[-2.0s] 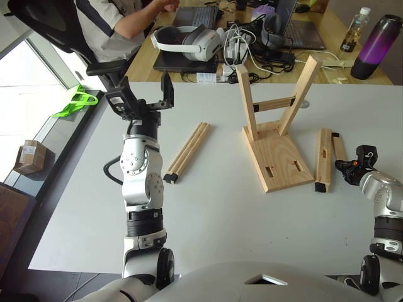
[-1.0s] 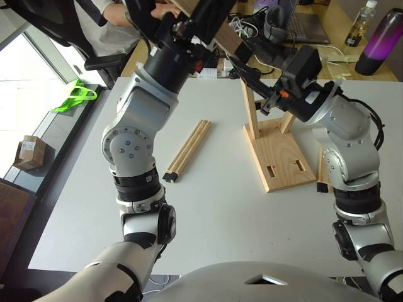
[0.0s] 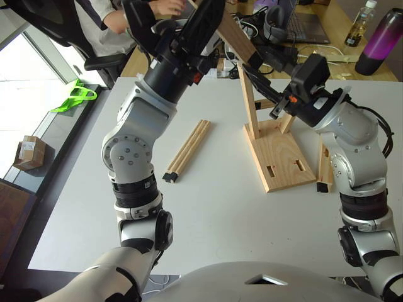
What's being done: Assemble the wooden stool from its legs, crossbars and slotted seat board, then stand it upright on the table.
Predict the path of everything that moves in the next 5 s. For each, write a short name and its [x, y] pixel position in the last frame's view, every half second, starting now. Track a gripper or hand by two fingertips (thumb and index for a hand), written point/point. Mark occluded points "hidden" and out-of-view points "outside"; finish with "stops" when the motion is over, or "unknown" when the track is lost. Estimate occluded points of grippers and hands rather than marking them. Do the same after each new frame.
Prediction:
short wooden crossbar with black ends: [225, 31] [170, 7] [155, 30] [156, 96] [101, 89] [148, 120] [150, 114] [155, 114] [153, 111] [153, 112] [158, 116]
slotted wooden leg with black tip: [188, 151] [188, 151] [188, 151] [188, 151] [188, 151] [188, 151] [188, 151] [188, 151] [186, 150] [179, 146] [176, 147]
left gripper: [210, 5]/[222, 0] [122, 1]/[137, 0] [132, 19]/[141, 17] [144, 89]/[151, 79] [88, 84]/[92, 73] [138, 113]/[145, 105] [137, 107]/[144, 97] [142, 107]/[149, 98] [140, 105]/[147, 95] [141, 105]/[148, 96] [151, 107]/[160, 103]
right gripper: [241, 64]/[258, 45] [287, 110]/[304, 88] [324, 158]/[351, 159] [314, 150]/[341, 149] [232, 161]/[241, 143] [220, 155]/[230, 144] [246, 166]/[254, 160] [258, 150]/[266, 150] [259, 150]/[267, 150] [258, 149]/[266, 149] [264, 148]/[272, 147]
hand on the left: [176, 13]/[185, 6] outside outside outside outside outside outside [153, 63]/[157, 71] [174, 81]/[180, 89] [194, 108]/[199, 111] [165, 48]/[165, 51]
hand on the right: outside outside outside outside outside outside outside outside [164, 8]/[171, 8] [165, 10]/[173, 9] [167, 15]/[177, 8]

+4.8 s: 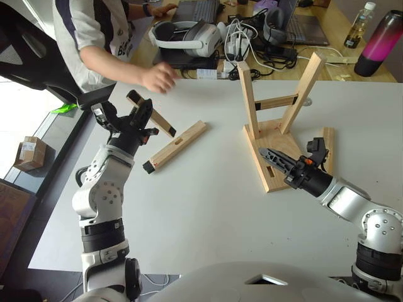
short wooden crossbar with black ends: [152, 114] [167, 119] [171, 123] [173, 127] [169, 125] [169, 125] [174, 125] [180, 129] [193, 138] [207, 147] [210, 148]
slotted wooden leg with black tip: [176, 147] [176, 147] [175, 146] [174, 146] [175, 147] [178, 147] [183, 146] [190, 147] [209, 147] [228, 147] [232, 147]
left gripper: [142, 104]/[150, 99] [165, 111]/[173, 109] [169, 116]/[177, 115] [172, 118]/[180, 118] [165, 115]/[173, 115] [162, 116]/[170, 114] [162, 105]/[173, 105] [152, 84]/[170, 88] [153, 77]/[174, 82] [155, 69]/[179, 76] [183, 108]/[204, 116]
right gripper: [259, 149]/[266, 149] [272, 146]/[280, 143] [276, 144]/[283, 141] [280, 141]/[286, 138] [277, 138]/[284, 137] [267, 138]/[275, 137] [263, 137]/[271, 135] [265, 134]/[273, 133] [266, 134]/[274, 132] [267, 133]/[275, 132] [313, 107]/[320, 107]
hand on the left: [178, 77]/[174, 86] [146, 5]/[150, 0] outside outside outside outside outside outside outside outside outside

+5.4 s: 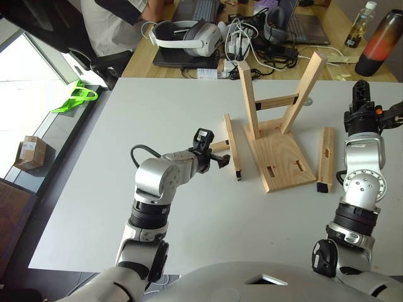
short wooden crossbar with black ends: [210, 148] [210, 148] [210, 146] [208, 133] [208, 132] [208, 132] [207, 131] [207, 128] hidden hidden hidden
slotted wooden leg with black tip: [232, 147] [232, 147] [232, 147] [222, 143] [220, 142] [220, 142] [219, 141] [213, 121] [199, 74] [185, 27] hidden
left gripper: [211, 148]/[229, 157] [228, 162]/[251, 171] [227, 160]/[239, 162] [208, 147]/[217, 149] [208, 148]/[222, 155] [215, 135]/[232, 143] [203, 148]/[216, 157] [198, 127]/[208, 132] [182, 74]/[193, 77] [167, 21]/[177, 22] [150, 0]/[172, 1]
right gripper: [360, 81]/[365, 82] [356, 86]/[361, 87] [353, 84]/[358, 86] [357, 83]/[362, 84] [356, 82]/[361, 83] [354, 85]/[359, 86] [352, 87]/[357, 88] [351, 86]/[356, 87] outside outside outside

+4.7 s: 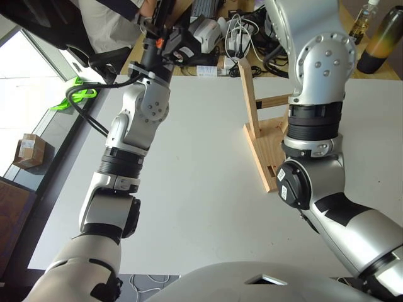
short wooden crossbar with black ends: hidden hidden hidden hidden [390, 125] [360, 135] [364, 105] [369, 74] [358, 78] [347, 83] [336, 87]
slotted wooden leg with black tip: [179, 8] hidden hidden hidden [377, 148] [359, 146] [345, 95] [331, 44] [320, 45] [309, 46] [298, 47]
left gripper: [161, 0]/[171, 0] [143, 0]/[173, 1] [125, 0]/[175, 2] [97, 33]/[149, 31] [53, 115]/[81, 101] [68, 113]/[96, 99] [140, 88]/[156, 96] [213, 62]/[216, 93] [237, 68]/[244, 93] [262, 73]/[273, 93] [286, 79]/[301, 93]
right gripper: outside outside outside outside [399, 98]/[402, 111] [376, 108]/[377, 118] outside outside outside outside [327, 0]/[334, 3]

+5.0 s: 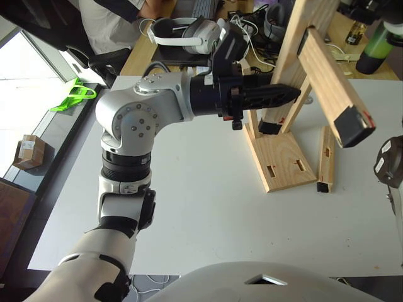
short wooden crossbar with black ends: [336, 87] [313, 49] [291, 11] hidden hidden hidden hidden hidden hidden [315, 2] [299, 11]
slotted wooden leg with black tip: [298, 47] [270, 30] [241, 13] [202, 9] [209, 9] [223, 11] [232, 14] [251, 10] [258, 8] [238, 9] [237, 12]
left gripper: [286, 79]/[301, 93] [264, 53]/[278, 60] [241, 27]/[254, 27] [191, 4]/[204, 4] [195, 0]/[208, 0] [210, 1]/[223, 0] [223, 3]/[237, 0] [240, 2]/[262, 8] [148, 0]/[188, 0] outside outside
right gripper: [327, 0]/[334, 3] [345, 0]/[355, 2] [362, 0]/[377, 0] [266, 59]/[288, 33] [225, 45]/[247, 23] [221, 34]/[243, 15] [229, 41]/[251, 17] [244, 33]/[266, 11] [237, 13]/[277, 2] [223, 37]/[261, 21] [223, 50]/[257, 36]

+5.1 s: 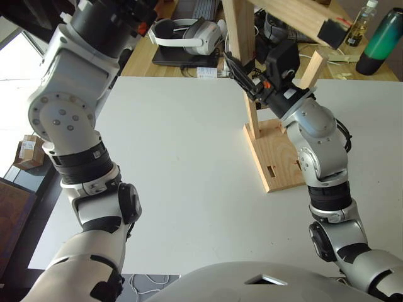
short wooden crossbar with black ends: [295, 14] [259, 30] [244, 47] [236, 47] [208, 31] [179, 16] [181, 14] [195, 28] [228, 87] [246, 111] [254, 114]
slotted wooden leg with black tip: [238, 13] [213, 20] [201, 30] [200, 31] [174, 25] [147, 19] [148, 20] [158, 31] [200, 101] [221, 125] [227, 123]
wooden stool seat with two legs attached: [278, 131] [278, 131] [278, 131] [278, 131] [278, 131] [278, 131] [275, 122] stops
left gripper: outside [173, 0]/[188, 0] [188, 0]/[204, 0] [179, 0]/[194, 0] [147, 0]/[162, 0] [114, 0]/[129, 0] [112, 0]/[128, 0] [128, 2]/[141, 0] [180, 83]/[188, 75] [205, 110]/[212, 102] [213, 106]/[220, 98]
right gripper: [224, 52]/[257, 39] [217, 70]/[244, 55] [219, 77]/[243, 60] [222, 78]/[246, 62] [267, 132]/[279, 117] [312, 186]/[312, 173] [272, 180]/[271, 169] [275, 145]/[279, 135] [330, 118]/[336, 111] [336, 108]/[343, 105] [332, 106]/[339, 104]

